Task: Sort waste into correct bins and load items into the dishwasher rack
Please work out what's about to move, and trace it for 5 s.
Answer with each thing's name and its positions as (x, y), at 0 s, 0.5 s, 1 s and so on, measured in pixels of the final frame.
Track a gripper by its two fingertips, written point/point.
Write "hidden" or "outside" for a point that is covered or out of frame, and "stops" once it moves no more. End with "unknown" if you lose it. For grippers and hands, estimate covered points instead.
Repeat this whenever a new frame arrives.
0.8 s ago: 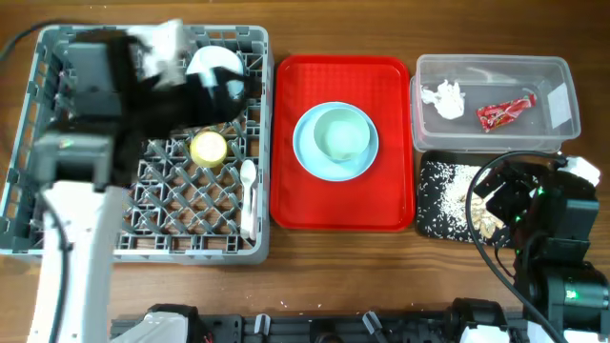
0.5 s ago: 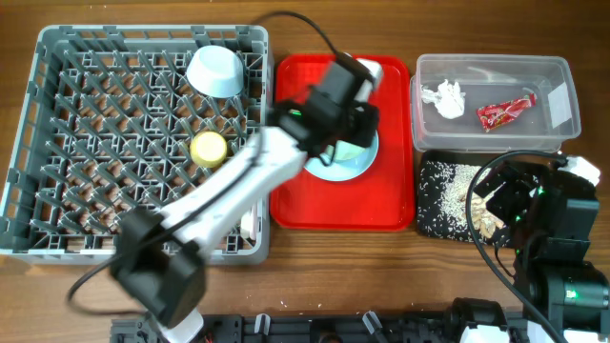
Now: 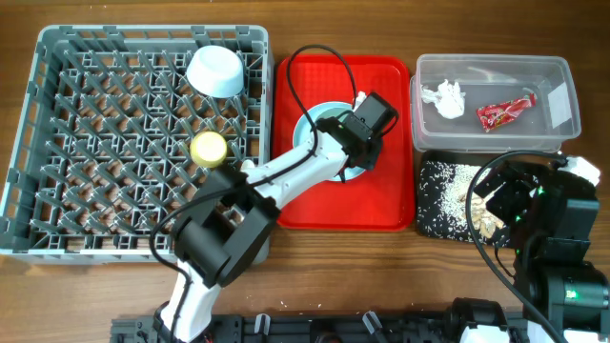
pale green bowl: (341, 133) (274, 143) (234, 185) (205, 207) (196, 210) (194, 210) stops
light blue plate: (335, 141) (335, 141) (335, 141) (335, 141) (335, 141) (345, 120) (360, 84) (221, 81) (248, 91) (249, 88) (257, 90)
robot's left gripper: (353, 143)/(365, 147) (298, 153)/(299, 153) (245, 195)/(247, 191) (194, 216)/(213, 187) (224, 131)/(248, 125) (371, 141)/(387, 145) (384, 101)/(384, 101) (212, 50)/(212, 50) (244, 55)/(244, 55) (226, 64)/(232, 28) (194, 37)/(202, 11)
robot's right gripper: (497, 164)/(544, 197) (497, 164)/(544, 197) (495, 164)/(542, 196) (487, 164)/(533, 195) (460, 166)/(502, 190) (461, 142)/(501, 167) stops

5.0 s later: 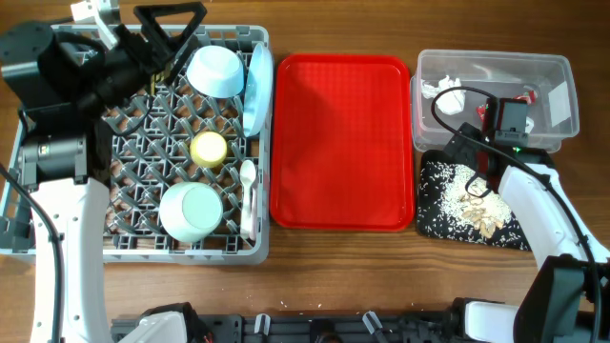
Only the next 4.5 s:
robot's left gripper: (194, 37)/(202, 11) (194, 38)/(203, 11) (194, 38)/(203, 11) (194, 38)/(203, 11) (194, 38)/(203, 11) (193, 151)/(214, 123) (164, 177)/(189, 168) (161, 180)/(212, 182) stops
robot's right gripper: (461, 143)/(501, 167) (461, 143)/(501, 167) (536, 109)/(594, 133) (440, 168)/(496, 164) (430, 175)/(483, 171) stops

